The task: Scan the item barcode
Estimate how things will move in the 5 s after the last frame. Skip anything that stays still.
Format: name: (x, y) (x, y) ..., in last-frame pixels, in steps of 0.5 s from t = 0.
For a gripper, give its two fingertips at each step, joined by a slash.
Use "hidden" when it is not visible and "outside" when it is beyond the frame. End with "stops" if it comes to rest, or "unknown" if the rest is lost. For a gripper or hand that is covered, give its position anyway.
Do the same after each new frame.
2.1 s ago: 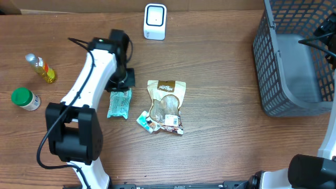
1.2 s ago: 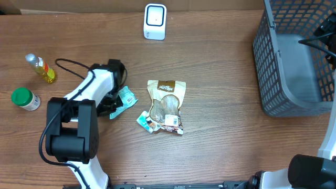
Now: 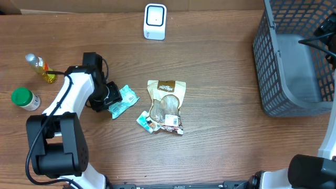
light teal wipes packet: (123, 101) (123, 101) (125, 99) (129, 97) (129, 97) (128, 96) (125, 88) (119, 75) (124, 79) (125, 80) (124, 76)
robot's left gripper: (108, 107)/(120, 101) (109, 107)/(115, 102) (113, 103)/(113, 103) (113, 101)/(119, 97) (110, 102)/(120, 96) (118, 98)/(119, 97) (115, 96)/(115, 96) (105, 77)/(106, 76) (111, 80)/(112, 80) stops

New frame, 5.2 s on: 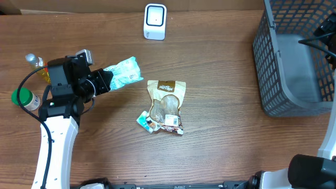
light teal wipes packet: (123, 74) (108, 45) (93, 17) hidden (125, 2) (136, 3) (147, 7) (153, 11) (155, 14) (157, 16) (158, 20)
robot's left gripper: (109, 75)/(109, 74) (74, 20)/(74, 20) (58, 2)/(58, 2) outside outside outside (154, 0)/(154, 0) (159, 6)/(159, 7) (161, 10)/(161, 10) (161, 16)/(161, 16) (162, 25)/(162, 25)

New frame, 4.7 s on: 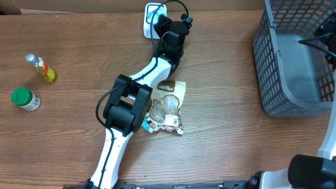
light teal wipes packet: (157, 17) (159, 22) (130, 34) (101, 45) (84, 56) (80, 67) (70, 78) (66, 84) stops
robot's left gripper: (161, 17)/(161, 17) (162, 25)/(163, 25) (153, 20)/(153, 20) (88, 43)/(88, 43) (71, 55)/(71, 55) (72, 71)/(72, 71) (59, 83)/(59, 81) (47, 97)/(58, 76) (81, 85)/(96, 73) (125, 88)/(144, 83) (147, 97)/(167, 96)

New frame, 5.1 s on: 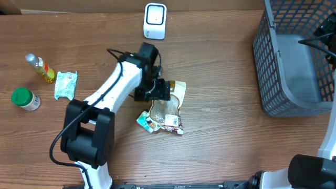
brown and beige snack pouch: (165, 107) (165, 105) (150, 98) (142, 96) (141, 96) (138, 93) (133, 87) stops
robot's left gripper: (149, 101)/(169, 100) (160, 102)/(166, 101) (141, 92)/(145, 90) (121, 101)/(135, 93) (123, 97)/(134, 93) (131, 97)/(134, 97) (118, 88)/(122, 86) (106, 81)/(122, 73) (103, 86)/(125, 74) stops

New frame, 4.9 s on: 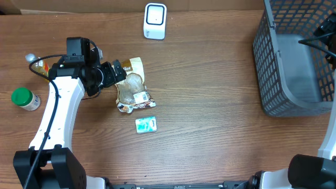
robot's left gripper: (103, 86)/(125, 74) (103, 86)/(125, 74) (103, 86)/(125, 74) (103, 86)/(125, 74) (103, 86)/(125, 74) (103, 86)/(125, 74) (100, 84)/(122, 72) (109, 81)/(124, 74) (112, 83)/(133, 78) (111, 89)/(133, 85) (115, 92)/(137, 87)

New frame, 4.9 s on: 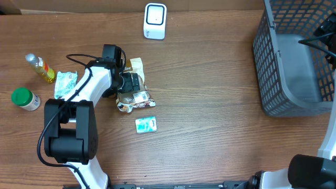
brown and beige snack pouch: (132, 86) (133, 86) (133, 86) (136, 85) (139, 83) (133, 38) (139, 12) (151, 5) (162, 2) (169, 1) (168, 1)
robot's left gripper: (114, 92)/(137, 87) (117, 89)/(137, 82) (119, 86)/(138, 78) (124, 85)/(136, 80) (132, 81)/(133, 81) (117, 25)/(118, 25) outside outside (173, 2)/(173, 3) outside outside

